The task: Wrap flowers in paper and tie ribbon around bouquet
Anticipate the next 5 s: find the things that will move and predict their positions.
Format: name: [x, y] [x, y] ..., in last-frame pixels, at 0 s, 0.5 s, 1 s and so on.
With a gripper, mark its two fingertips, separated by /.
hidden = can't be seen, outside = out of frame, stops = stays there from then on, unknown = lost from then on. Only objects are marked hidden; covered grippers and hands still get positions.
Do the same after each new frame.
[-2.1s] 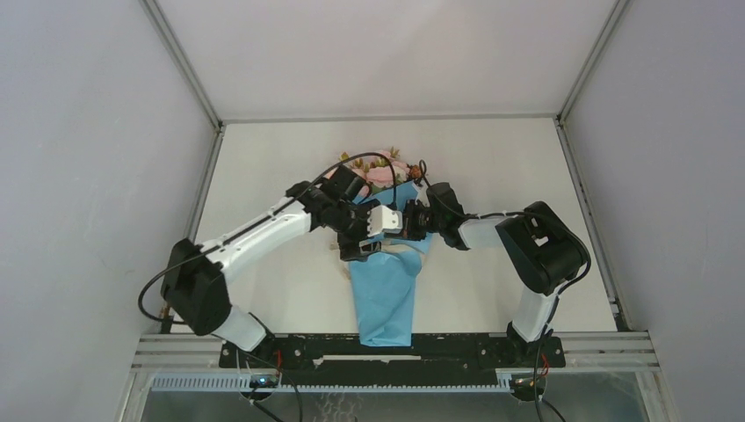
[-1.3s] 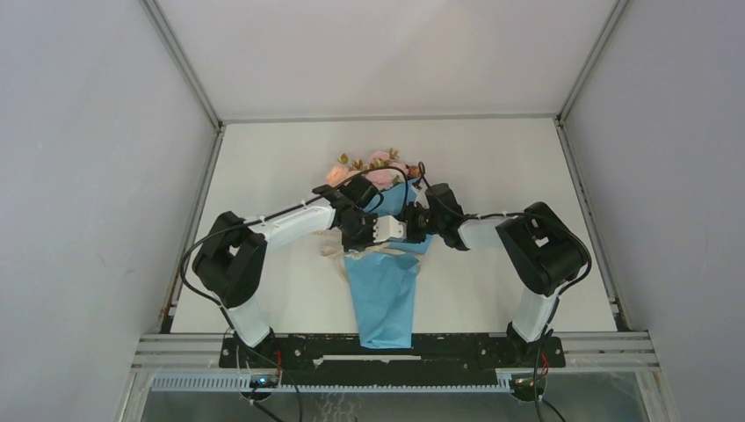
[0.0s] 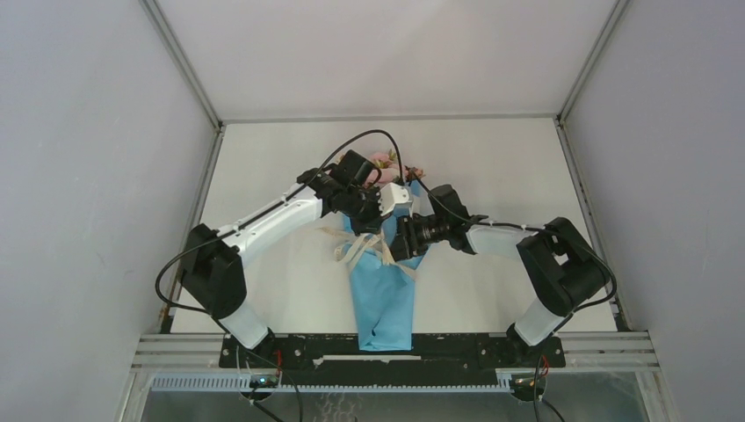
robot's left gripper: [379, 232]/[379, 232] [387, 226]/[387, 226] [389, 223]/[389, 223] [390, 223]/[390, 223] [391, 224]/[391, 224] [391, 225]/[391, 225] [387, 222]/[387, 222] [380, 221]/[380, 222] [346, 209]/[355, 216] [332, 242]/[343, 247] [339, 252]/[345, 255]
robot's right gripper: [383, 260]/[388, 258] [403, 238]/[413, 239] [402, 250]/[405, 250] [401, 247]/[409, 249] [407, 237]/[417, 242] [402, 232]/[404, 233] [405, 239]/[405, 239] [410, 261]/[410, 261] [415, 261]/[415, 261] stops

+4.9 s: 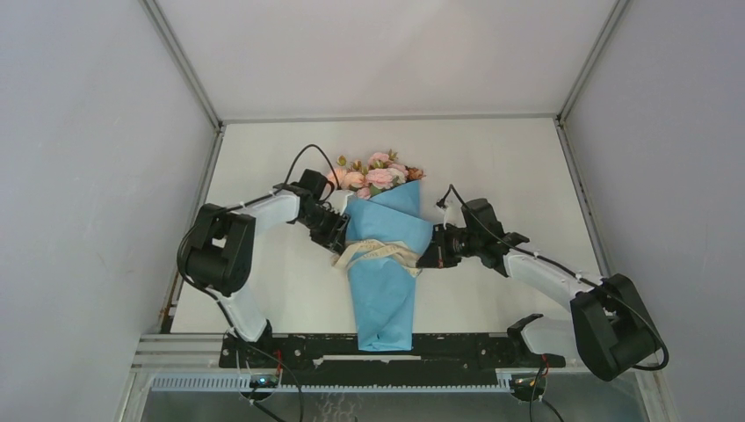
cream ribbon: [377, 252] [376, 252] [378, 254] [375, 246] [377, 248] [377, 248] [377, 249] [375, 248] [374, 243] [374, 236] [373, 227]
robot's left gripper: [338, 251]/[345, 255] [332, 243]/[332, 243] [304, 224]/[304, 224] [288, 213]/[288, 213] [294, 205]/[294, 205] [299, 206]/[299, 206] [301, 207]/[301, 207] [297, 207]/[297, 207] [297, 210]/[297, 210] [306, 220]/[306, 220] [309, 234]/[309, 234]
robot's right gripper: [417, 264]/[417, 264] [428, 258]/[428, 258] [451, 260]/[451, 260] [459, 259]/[459, 259] [441, 242]/[448, 242] [435, 272]/[446, 275] [418, 274]/[420, 274] [435, 274]/[435, 274] [436, 230]/[436, 230] [399, 163]/[399, 163] [401, 160]/[401, 160]

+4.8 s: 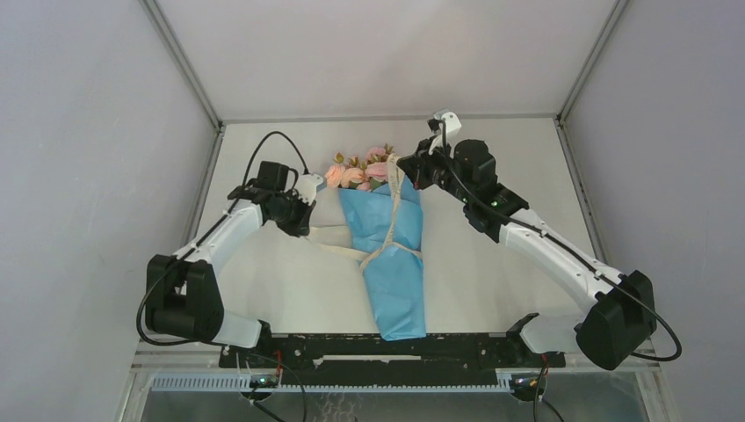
pink flower bouquet in blue paper: [385, 232] [386, 233] [388, 233] [394, 220] [400, 206] [404, 197] [405, 198] [406, 198] [396, 198] [386, 198] [376, 198]
cream ribbon: [375, 230] [370, 223] [367, 220] [380, 224] [393, 227] [405, 229] [413, 228] [421, 227] [413, 230] [403, 233] [394, 235]
robot's left gripper: [309, 232]/[309, 232] [315, 238]/[315, 238] [329, 242]/[329, 242] [328, 241]/[328, 241] [299, 243]/[299, 243] [241, 255]/[241, 255] [329, 217]/[337, 243] [342, 225]/[342, 247] [325, 231]/[325, 231] [289, 225]/[289, 225] [296, 229]/[296, 229]
robot's right gripper: [399, 161]/[399, 161] [385, 153]/[385, 153] [370, 149]/[370, 149] [377, 145]/[377, 145] [481, 135]/[481, 135] [591, 218]/[591, 218] [522, 183]/[522, 183] [506, 186]/[506, 186] [553, 185]/[553, 185] [554, 206]/[554, 206] [515, 215]/[515, 215]

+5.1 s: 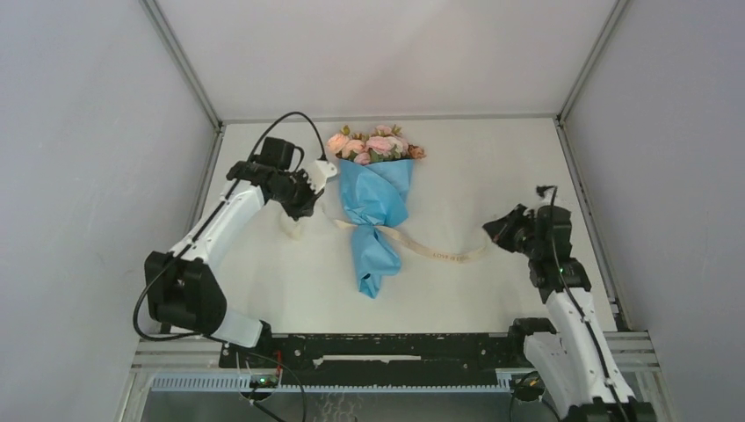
pink flower bouquet in blue paper: [375, 198] [371, 210] [356, 280] stops
cream ribbon: [392, 235] [393, 263] [396, 304] [396, 304] [396, 304] [396, 304] [396, 304] [395, 304] [394, 304] stops
robot's left gripper: [312, 214]/[312, 214] [341, 253]/[341, 253] [336, 264]/[336, 264] [336, 263]/[336, 263] [349, 255]/[349, 255] [347, 253]/[347, 253] [338, 248]/[343, 262] [346, 253]/[350, 259] [349, 260]/[349, 260] [348, 263]/[348, 263] [345, 254]/[345, 254]
robot's right gripper: [486, 225]/[486, 225] [447, 281]/[459, 284] [382, 257]/[397, 239] [334, 278]/[340, 255] [329, 282]/[337, 266] [332, 272]/[332, 272] [333, 274]/[333, 274] [335, 277]/[335, 277] [348, 273]/[355, 264] [462, 290]/[495, 299] [472, 310]/[476, 311]

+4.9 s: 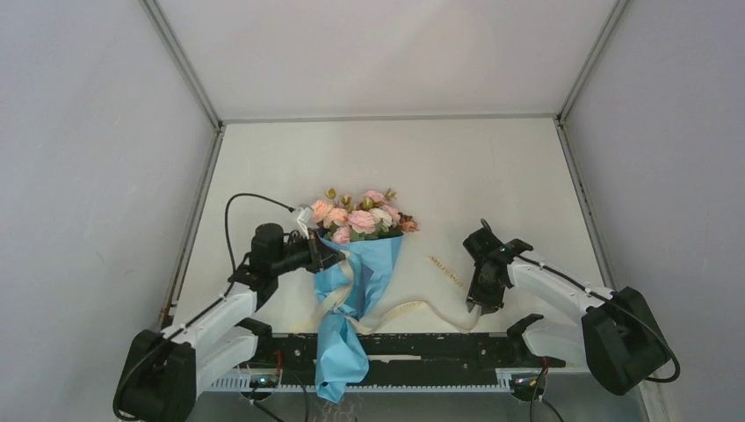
pink flower bouquet in blue paper: [356, 281] [368, 244] [374, 225] stops
cream ribbon: [393, 302] [391, 267] [391, 258] [359, 236] [361, 248] [356, 254] [355, 254] [353, 254] [335, 253] [321, 252] [323, 252]
robot's left gripper: [344, 255]/[344, 255] [371, 202]/[371, 202] [370, 227]/[370, 227] [356, 270]/[356, 270] [355, 275]/[355, 275] [357, 257]/[357, 257] [360, 261]/[360, 261] [360, 263]/[360, 263] [322, 212]/[338, 239] [274, 229]/[283, 249] [297, 238]/[297, 261]
robot's right gripper: [471, 310]/[479, 313] [475, 231]/[475, 231] [431, 194]/[431, 194] [300, 187]/[300, 187] [294, 215]/[320, 202] [365, 249]/[373, 231] [362, 269]/[364, 252] [360, 265]/[360, 265] [362, 258]/[362, 258] stops

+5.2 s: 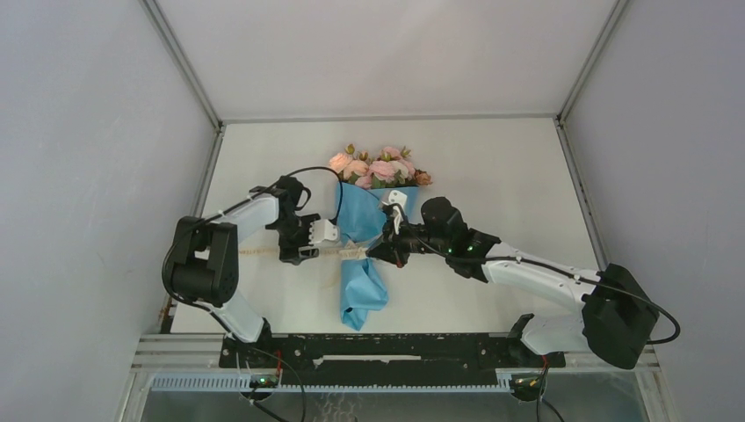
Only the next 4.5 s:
cream ribbon: [324, 252] [327, 250] [344, 253] [365, 265] [398, 281] [406, 295] [403, 283] stops
robot's left gripper: [300, 242]/[298, 263] [300, 248]/[300, 248] [295, 279]/[295, 279] [367, 306]/[367, 306] [427, 305]/[427, 305] [403, 285]/[400, 311] [348, 234]/[361, 258] [363, 242]/[369, 254] [364, 247]/[364, 247] [362, 249]/[362, 249]
robot's right gripper: [367, 252]/[367, 252] [371, 248]/[371, 248] [371, 243]/[371, 243] [373, 234]/[373, 234] [377, 229]/[377, 229] [377, 232]/[377, 232] [369, 239]/[369, 239] [364, 241]/[364, 241] [367, 237]/[372, 234] [374, 254]/[377, 252]

